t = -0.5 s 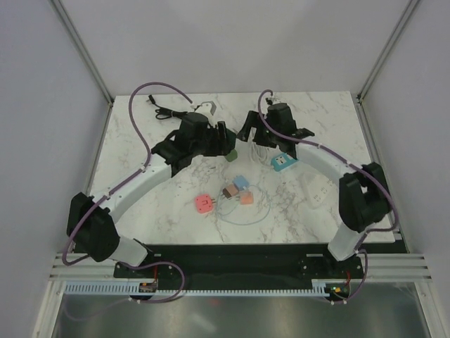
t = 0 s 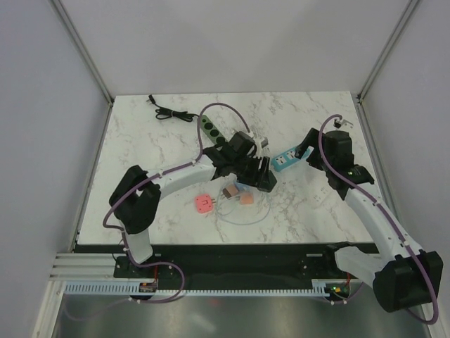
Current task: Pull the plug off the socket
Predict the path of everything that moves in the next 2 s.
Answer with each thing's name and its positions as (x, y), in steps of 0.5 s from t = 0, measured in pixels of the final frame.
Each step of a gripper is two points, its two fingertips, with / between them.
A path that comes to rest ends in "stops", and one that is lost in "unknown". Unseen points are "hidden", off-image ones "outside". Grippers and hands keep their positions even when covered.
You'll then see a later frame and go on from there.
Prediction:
dark green cube plug: (267, 182) (272, 194) (275, 191) (278, 184) (278, 184)
robot's left gripper: (258, 185)/(270, 188) (262, 198)/(275, 202) (260, 196)/(276, 201) (256, 183)/(276, 190) (231, 156)/(253, 165)
robot's right gripper: (297, 148)/(318, 158) (298, 154)/(320, 163) (294, 160)/(315, 169) (292, 162)/(312, 171) (273, 168)/(293, 174)

